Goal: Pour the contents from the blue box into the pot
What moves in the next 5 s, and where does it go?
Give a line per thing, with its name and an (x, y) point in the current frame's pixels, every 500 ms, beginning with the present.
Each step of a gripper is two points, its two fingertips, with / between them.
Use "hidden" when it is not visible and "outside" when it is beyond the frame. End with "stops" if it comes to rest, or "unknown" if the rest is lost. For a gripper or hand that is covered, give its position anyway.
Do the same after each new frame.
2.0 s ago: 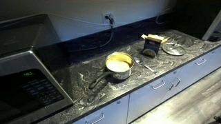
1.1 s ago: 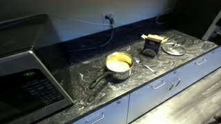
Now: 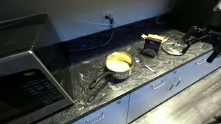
gripper: (207, 62)/(184, 54) (204, 59)/(183, 49) (184, 56)/(171, 44) (167, 55)/(162, 44) (164, 55)/(162, 45) (171, 58)/(171, 51) (164, 53)/(166, 50) (157, 52)/(161, 47) (154, 53)/(159, 48) (154, 53)/(158, 47) (151, 55)/(155, 48)

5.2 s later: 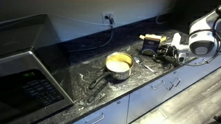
blue pasta box: (151, 46) (150, 46) (151, 48) (159, 45) (154, 44) (146, 44) (141, 45) (142, 45) (140, 45) (134, 46) (132, 48)
gripper: (151, 55)/(154, 49) (150, 54)/(151, 51) (152, 56)/(152, 53) (163, 55)/(160, 51) (161, 53)/(158, 50) (152, 52)/(149, 47) (151, 52)/(147, 48) (153, 49)/(149, 45) (154, 46)/(149, 42) (148, 47)/(144, 43) (145, 46)/(141, 43)

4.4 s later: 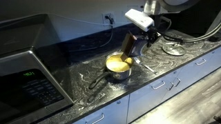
blue pasta box: (135, 46) (132, 48) (131, 49) (130, 49) (129, 49) (127, 49) (125, 48) (126, 46) (130, 43) (136, 38) (141, 33)
gripper: (149, 46)/(145, 43) (145, 47)/(141, 43) (145, 43)/(141, 40) (144, 42)/(140, 39) (143, 40)/(138, 37) (142, 39)/(136, 37) (139, 38)/(133, 35) (139, 37)/(134, 34) (144, 37)/(140, 35) (144, 34)/(140, 31) (150, 30)/(147, 27)

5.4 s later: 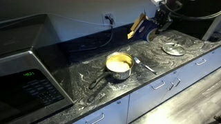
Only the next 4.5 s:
blue pasta box: (145, 29) (151, 37) (152, 38) (152, 44) (152, 47) (152, 51) stops
gripper: (157, 34)/(155, 30) (160, 45)/(160, 41) (157, 46)/(158, 42) (156, 55)/(157, 51) (153, 56)/(155, 53) (154, 59)/(157, 51) (159, 62)/(161, 52) (175, 70)/(173, 58) (192, 69)/(185, 57) (194, 61)/(185, 51)

